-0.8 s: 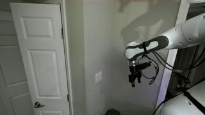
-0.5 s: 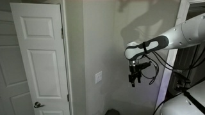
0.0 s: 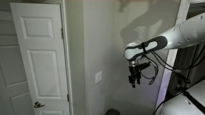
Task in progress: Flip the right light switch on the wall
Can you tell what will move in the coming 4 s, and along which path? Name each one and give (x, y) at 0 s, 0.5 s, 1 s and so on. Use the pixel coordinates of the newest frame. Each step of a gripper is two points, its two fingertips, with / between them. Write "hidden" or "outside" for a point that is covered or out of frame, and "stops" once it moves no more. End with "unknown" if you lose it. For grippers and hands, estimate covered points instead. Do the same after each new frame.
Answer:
black robot gripper: (134, 88)/(139, 84) (127, 83)/(129, 81) (118, 80)/(119, 78) (110, 79)/(111, 78) (105, 78)/(106, 77) (102, 77)/(103, 76) (102, 76)/(103, 76) (108, 78)/(108, 77) (110, 79)/(111, 78)

